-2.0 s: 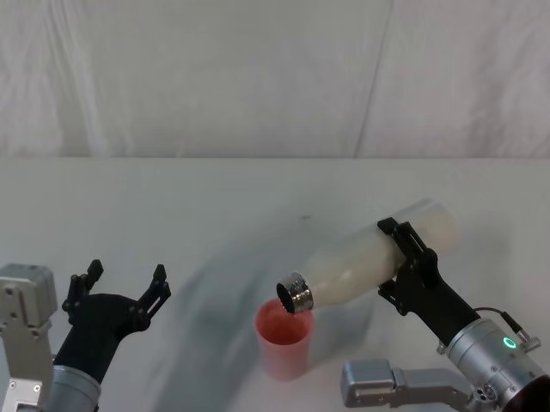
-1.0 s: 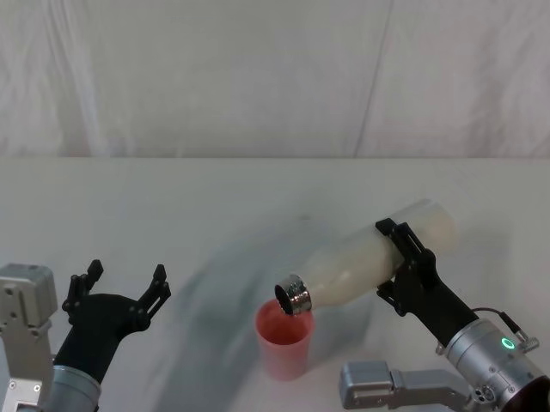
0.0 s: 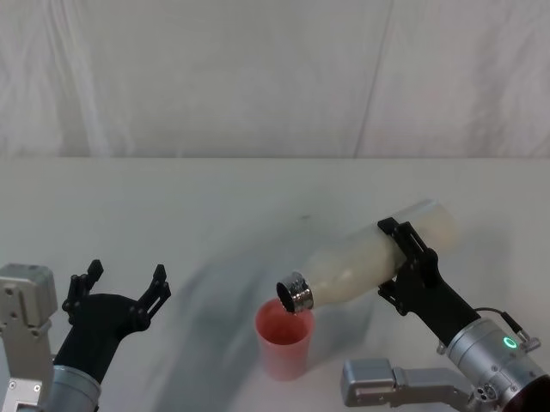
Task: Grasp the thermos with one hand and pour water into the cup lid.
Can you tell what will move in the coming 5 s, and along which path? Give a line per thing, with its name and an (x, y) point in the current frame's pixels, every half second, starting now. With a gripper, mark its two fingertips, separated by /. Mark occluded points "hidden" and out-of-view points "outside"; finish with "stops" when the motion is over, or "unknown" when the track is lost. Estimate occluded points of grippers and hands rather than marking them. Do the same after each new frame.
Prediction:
white thermos bottle: (372, 256) (370, 254) (381, 237) (434, 213) (472, 215) (466, 223) (459, 221) (455, 227) stops
robot's right gripper: (362, 265)/(373, 221) (359, 265)/(375, 219) (369, 253)/(403, 206) (403, 239)/(453, 204) (429, 237)/(480, 217) (424, 238)/(472, 226) (419, 234)/(465, 226) (415, 240)/(461, 231) stops

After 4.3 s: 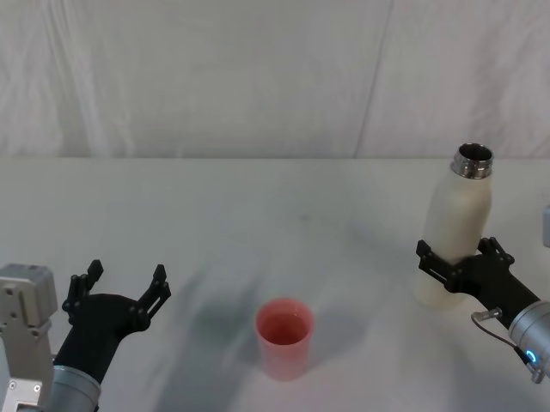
robot's right gripper: (414, 241)/(460, 231) (413, 242)/(461, 232) (412, 242)/(459, 230) (413, 245)/(459, 233) (419, 249)/(465, 237) (420, 254)/(466, 241) (428, 257)/(474, 244) (439, 260)/(486, 246) (458, 265)/(507, 251) (457, 265)/(509, 252) (438, 274)/(489, 258)

